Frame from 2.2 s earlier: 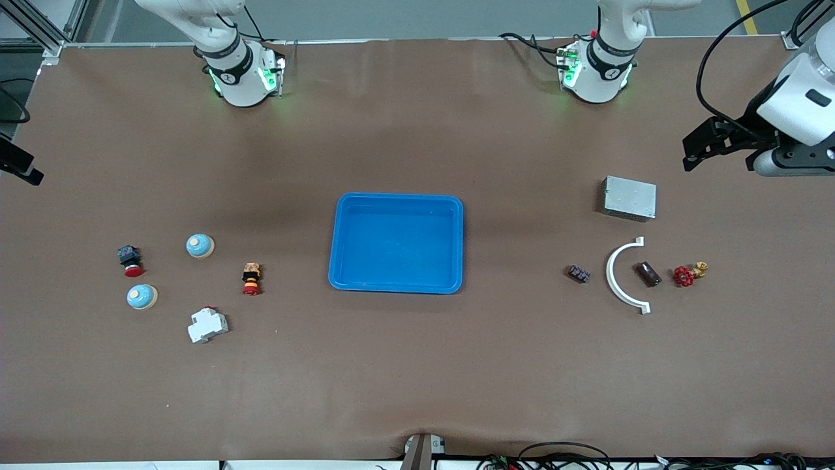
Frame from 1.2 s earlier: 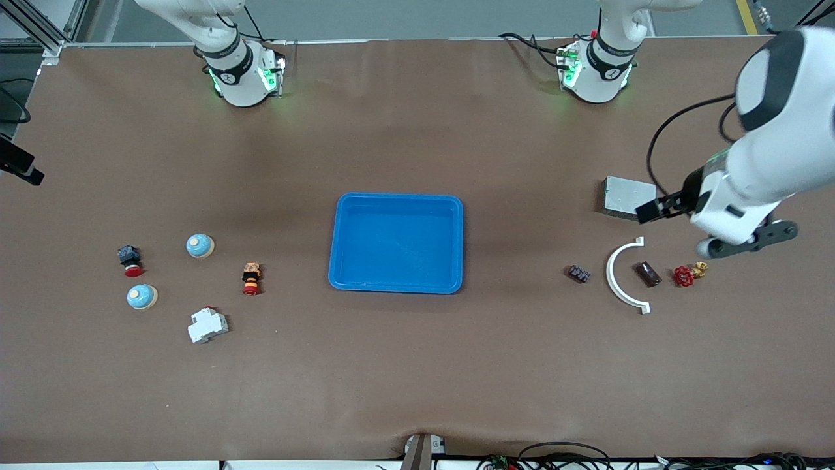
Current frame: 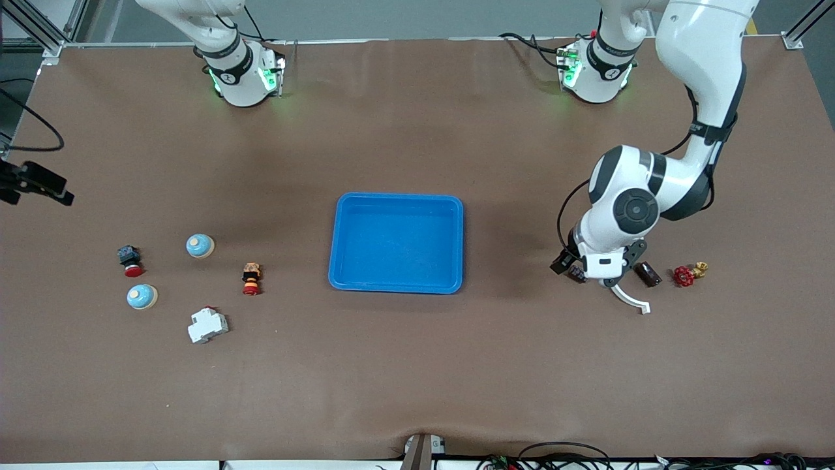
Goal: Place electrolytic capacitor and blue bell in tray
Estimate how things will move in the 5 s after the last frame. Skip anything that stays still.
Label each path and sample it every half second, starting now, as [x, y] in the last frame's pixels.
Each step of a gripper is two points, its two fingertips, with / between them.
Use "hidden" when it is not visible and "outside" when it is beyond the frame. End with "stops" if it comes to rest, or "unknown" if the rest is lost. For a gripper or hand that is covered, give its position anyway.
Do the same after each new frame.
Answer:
small dark electrolytic capacitor: [577, 274] [577, 274] [577, 274] [553, 274] [496, 261] [443, 240] [433, 233] stops
blue bell: [141, 296] [141, 296] [141, 296] [141, 296] [141, 296] [141, 296] [147, 297] [164, 292] [206, 270] [248, 248] [293, 228]
robot's left gripper: [557, 264]/[580, 238] [562, 279]/[579, 254] [574, 280]/[586, 262] [562, 280]/[567, 270] [492, 270]/[496, 259] [440, 246]/[445, 236] [436, 239]/[444, 222] [476, 261]/[490, 229] [551, 272]/[570, 239] [611, 270]/[632, 246] [630, 277]/[651, 260]
robot's right gripper: [21, 200]/[71, 201] [69, 254]/[108, 254] [101, 292]/[136, 291] [109, 301]/[144, 297] [118, 300]/[152, 297] [126, 299]/[158, 296] [136, 301]/[159, 298] [148, 298]/[170, 296] [171, 277]/[196, 278] [218, 247]/[243, 252] [286, 223]/[308, 232]

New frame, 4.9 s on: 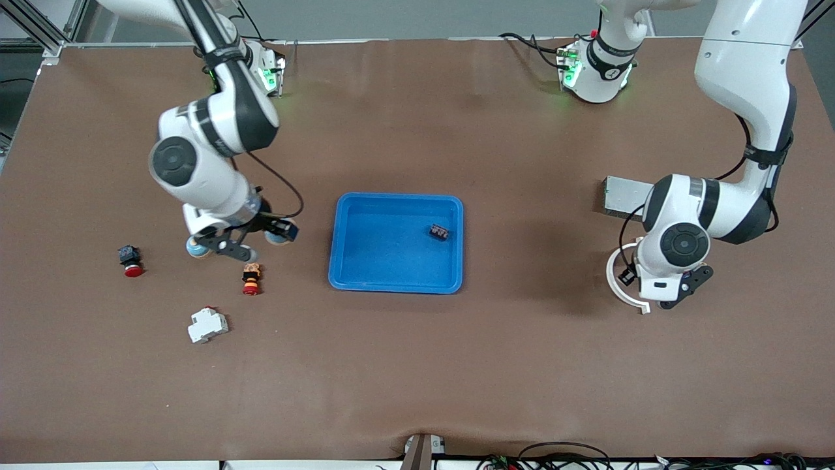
blue bell: [278, 232] [315, 224] [338, 221] [352, 219] [360, 219] [367, 219] [370, 220] stops
robot's left gripper: [628, 275]/[649, 256] [630, 278]/[650, 263] [637, 274]/[650, 266] [630, 270]/[640, 264] [548, 267]/[557, 260] [462, 269]/[471, 261] [436, 265]/[445, 258] [428, 262]/[436, 255] [427, 278]/[448, 261] [479, 287]/[512, 265] [569, 277]/[609, 256]
robot's right gripper: [269, 229]/[292, 237] [314, 216]/[335, 226] [330, 214]/[350, 224] [341, 217]/[360, 227] [351, 212]/[369, 223] [357, 213]/[375, 225] [361, 216]/[379, 227] [362, 218]/[380, 229] [363, 219]/[382, 232] [360, 217]/[385, 234] [348, 216]/[378, 230]

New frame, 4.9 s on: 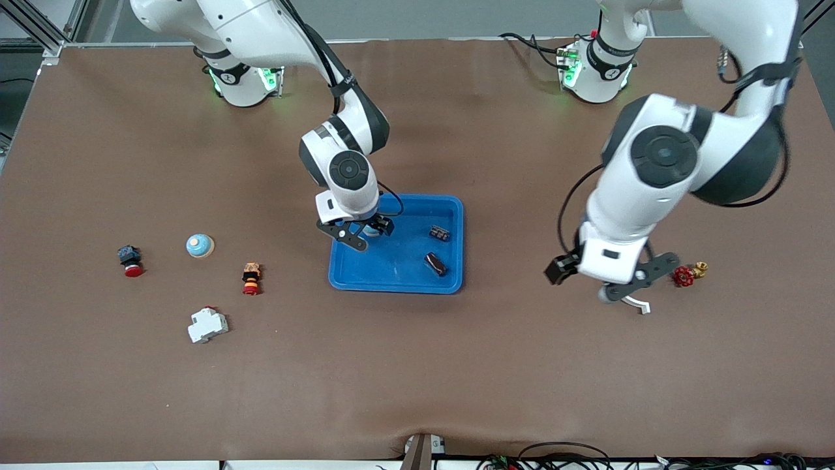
robot's left gripper: [557, 281]/[596, 259] [631, 264]/[674, 243] [685, 235]/[736, 219] [699, 207]/[754, 196] [735, 178]/[792, 172] [732, 169]/[789, 163] [725, 169]/[782, 164] [725, 169]/[781, 164] [719, 165]/[776, 160] stops
robot's right gripper: [352, 215]/[381, 230] [293, 234]/[328, 244] [218, 247]/[257, 252] [169, 251]/[208, 252] [163, 246]/[199, 245] [158, 243]/[195, 242] [166, 242]/[201, 242] [176, 245]/[210, 244] stops

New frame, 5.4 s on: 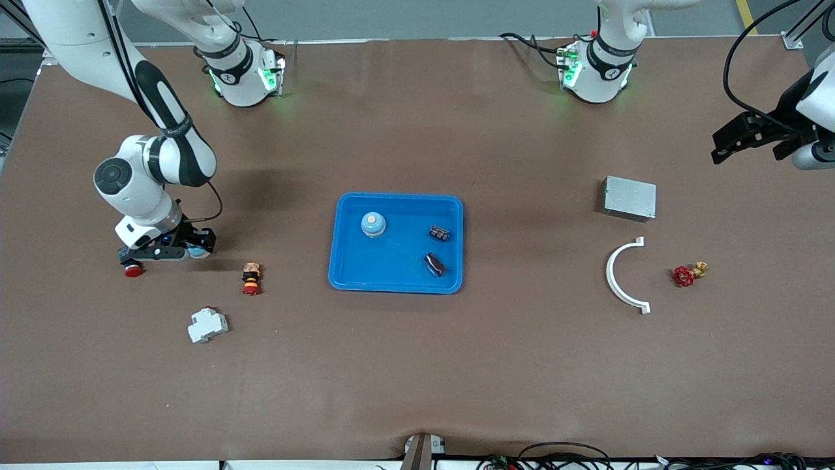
blue bell: [200, 245] [202, 242] [251, 236] [312, 235] [349, 250] [366, 256] stops
robot's right gripper: [186, 249]/[209, 249] [190, 245]/[212, 245] [237, 235]/[260, 239] [301, 230]/[323, 238] [337, 246]/[357, 257] [355, 250]/[375, 262] [358, 250]/[377, 262] [358, 254]/[376, 266] [357, 256]/[377, 268] stops

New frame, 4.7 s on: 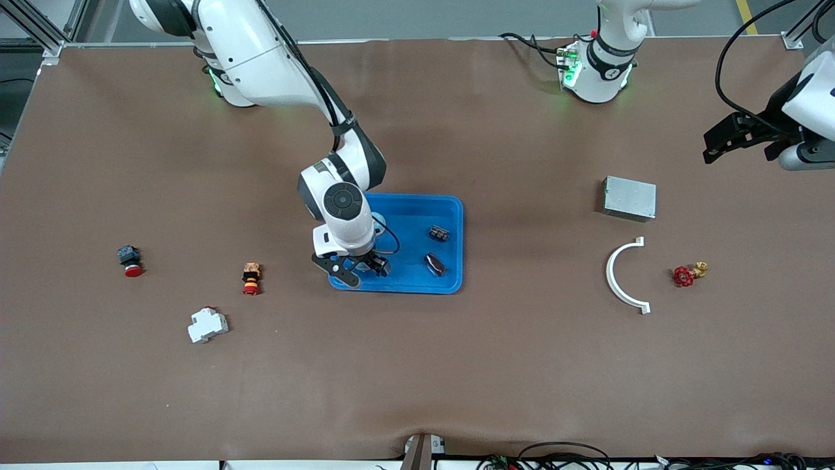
robot's left gripper: [708, 159]/[765, 156] [708, 159]/[765, 156] [708, 159]/[765, 156] [707, 159]/[764, 156] [691, 158]/[748, 156] [693, 158]/[749, 156] [693, 158]/[750, 156] [693, 157]/[750, 156] [694, 157]/[751, 156] [696, 157]/[754, 156] [702, 156]/[761, 154]
robot's right gripper: [351, 255]/[379, 272] [353, 257]/[381, 274] [352, 257]/[380, 275] [322, 263]/[356, 278] [206, 266]/[250, 270] [139, 253]/[183, 262] [62, 229]/[111, 233] [27, 197]/[79, 201] [26, 176]/[78, 180] [24, 174]/[75, 179] [21, 173]/[70, 179]

